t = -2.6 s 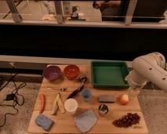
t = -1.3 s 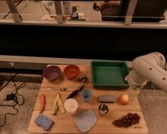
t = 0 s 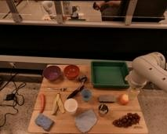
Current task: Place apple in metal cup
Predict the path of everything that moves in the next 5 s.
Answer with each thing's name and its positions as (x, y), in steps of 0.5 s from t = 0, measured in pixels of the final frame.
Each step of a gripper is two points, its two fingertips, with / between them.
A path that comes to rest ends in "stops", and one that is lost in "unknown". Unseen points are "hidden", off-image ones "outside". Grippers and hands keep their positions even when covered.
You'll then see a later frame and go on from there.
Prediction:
robot's right gripper: (129, 97)/(124, 78) (129, 97)/(124, 78) (129, 97)/(124, 78) (129, 97)/(124, 78) (129, 97)/(124, 78) (129, 97)/(124, 78) (129, 97)/(124, 78) (129, 97)/(124, 79) (128, 98)/(123, 80) (128, 100)/(124, 82) (128, 102)/(124, 84)

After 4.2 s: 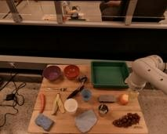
red-yellow apple: (124, 99) (124, 99) (124, 99) (124, 99) (124, 99) (124, 99) (125, 100) (128, 103) (133, 106) stops
robot's right gripper: (128, 99)/(123, 81) (129, 101)/(124, 83) (128, 104)/(124, 86) (126, 106)/(123, 89) (125, 106)/(122, 89) (125, 108)/(123, 91) (125, 109)/(122, 92) (123, 107)/(121, 95) (123, 104)/(122, 99) (126, 108)/(123, 94) (127, 108)/(124, 93)

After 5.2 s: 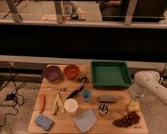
red-yellow apple: (134, 106) (136, 105) (135, 105) (135, 104) (135, 104) (135, 105) (133, 107) (125, 112) (116, 110) (114, 110) (114, 110)
robot's right gripper: (128, 108)/(125, 93) (133, 107)/(129, 93) (136, 107)/(132, 92) (137, 107)/(134, 96) (136, 103)/(135, 101) (136, 102)/(136, 101) (134, 105)/(133, 104) (125, 110)/(124, 109) (113, 108)/(112, 107) stops

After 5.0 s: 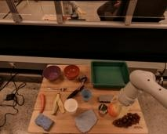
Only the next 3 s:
red-yellow apple: (114, 110) (114, 110) (111, 110) (110, 110) (106, 110) (103, 108) (103, 108)
robot's right gripper: (113, 108)/(112, 107) (113, 108)/(112, 107) (110, 108)/(109, 107) (110, 108)/(109, 107) (104, 109)/(104, 108) (102, 107)/(102, 106) (102, 106)/(101, 105)

